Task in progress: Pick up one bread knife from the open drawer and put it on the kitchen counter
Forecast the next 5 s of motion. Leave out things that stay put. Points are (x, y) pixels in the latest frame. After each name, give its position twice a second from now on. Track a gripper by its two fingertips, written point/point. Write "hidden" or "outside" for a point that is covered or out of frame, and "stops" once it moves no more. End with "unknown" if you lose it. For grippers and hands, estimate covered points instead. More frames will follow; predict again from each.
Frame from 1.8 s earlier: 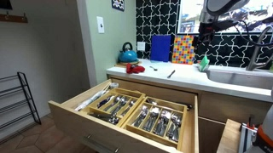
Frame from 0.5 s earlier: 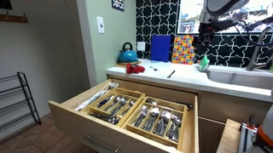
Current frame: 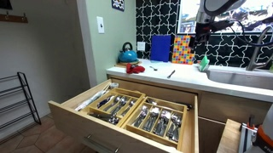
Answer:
gripper: (202, 49)/(193, 53) (191, 57)/(182, 62) (181, 70)/(173, 76) (175, 86)/(165, 93) (171, 92)/(161, 100) (171, 97)/(161, 106) (168, 112)/(160, 121) (163, 123)/(157, 131) (154, 130)/(149, 137) (153, 134)/(148, 140) (153, 135)/(149, 140)

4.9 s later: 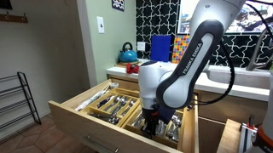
gripper: (153, 135)/(149, 140) (152, 136)/(149, 141) (151, 139)/(149, 142) (149, 139)/(147, 142) (148, 140)/(146, 142) (148, 139)/(146, 143) (149, 140)/(147, 143) (148, 140)/(147, 142) (148, 137)/(147, 139) (146, 127)/(145, 129) (145, 119)/(144, 121)

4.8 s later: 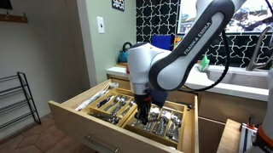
silver bread knife: (148, 121) (158, 107) (168, 92) (177, 79) (184, 72) (186, 70) (190, 67) (188, 67) (183, 71) (180, 74) (178, 75)
gripper: (145, 122)/(144, 124) (144, 115)/(143, 117) (156, 100)/(154, 102) (175, 78)/(173, 79) (181, 72)/(179, 73) (183, 71)/(181, 72) (192, 66)/(190, 67) (188, 67)/(187, 68) (184, 71)/(182, 71) (182, 74)/(181, 74) (178, 74)/(177, 75)

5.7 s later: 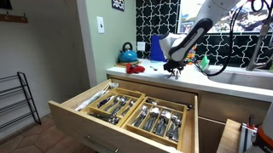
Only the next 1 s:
gripper: (180, 73)/(174, 75) (181, 69)/(172, 71) (186, 59)/(174, 63)

